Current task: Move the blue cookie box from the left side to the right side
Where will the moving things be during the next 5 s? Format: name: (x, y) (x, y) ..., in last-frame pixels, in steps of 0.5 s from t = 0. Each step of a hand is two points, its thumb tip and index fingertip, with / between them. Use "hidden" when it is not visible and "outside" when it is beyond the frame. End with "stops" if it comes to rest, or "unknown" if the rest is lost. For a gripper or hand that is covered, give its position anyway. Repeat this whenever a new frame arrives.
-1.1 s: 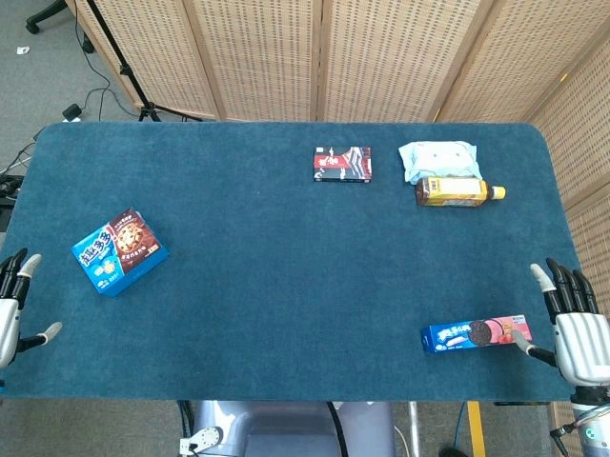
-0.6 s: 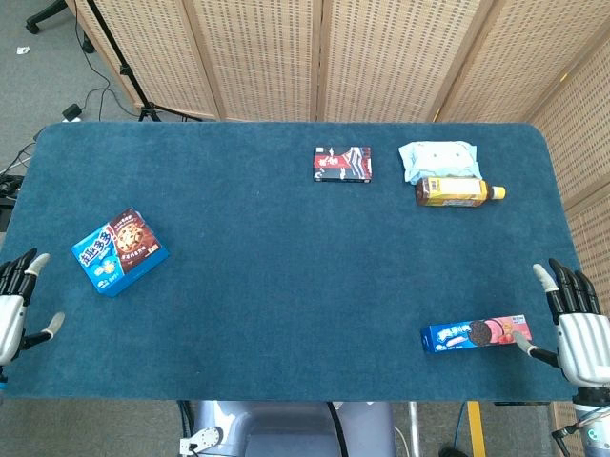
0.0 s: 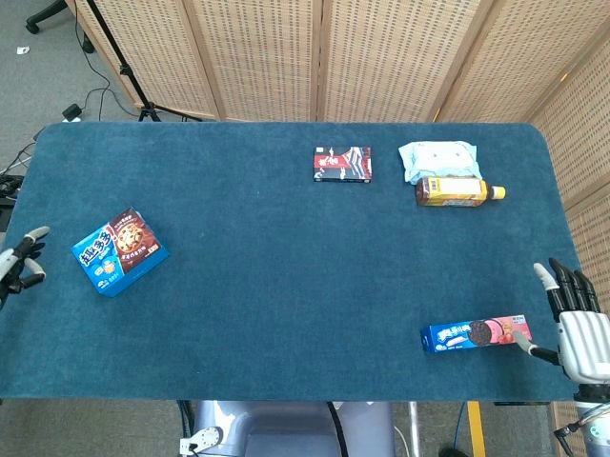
blue and brown cookie box: (120, 252) (120, 252) (120, 252) (150, 253) (196, 250) (231, 247) (266, 247) (285, 250) stops
left robot hand: (43, 275)/(49, 228) (42, 242)/(47, 212) (69, 242)/(79, 215) (96, 249)/(109, 224) (143, 248)/(159, 221) (182, 249)/(200, 223) (223, 252)/(241, 226) (245, 251)/(262, 220) (215, 247)/(219, 199) (136, 261)/(111, 191) (58, 300)/(19, 234)
right robot hand: (514, 332)/(536, 265) (515, 330)/(536, 263) (514, 330)/(536, 263) (516, 331)/(538, 263) (518, 330)/(543, 261) (521, 329)/(545, 261) (523, 328)/(549, 259) (524, 328)/(550, 259) (518, 327)/(542, 257) (484, 314)/(492, 253) (424, 278)/(396, 247)

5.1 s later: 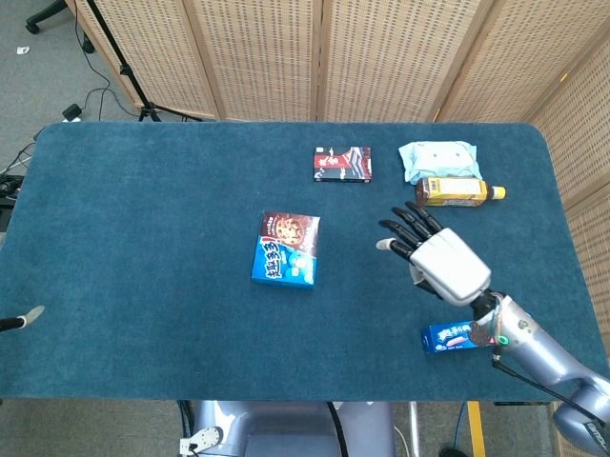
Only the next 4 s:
blue and brown cookie box: (286, 250) (286, 250) (286, 250) (286, 250) (310, 248) (344, 246) (400, 248) (438, 244) (458, 247)
left robot hand: (43, 308)/(0, 243) (48, 307)/(10, 238) (48, 306)/(10, 238) (48, 304)/(10, 237) (51, 305)/(15, 237) (55, 308)/(22, 239) (61, 309)/(30, 240) stops
right robot hand: (412, 271)/(377, 246) (299, 268)/(277, 249) (249, 260)/(226, 246) (244, 258)/(223, 248) (273, 257)/(256, 245) (313, 254)/(300, 238) (368, 263)/(355, 244) (408, 253)/(396, 232) (426, 254)/(411, 236)

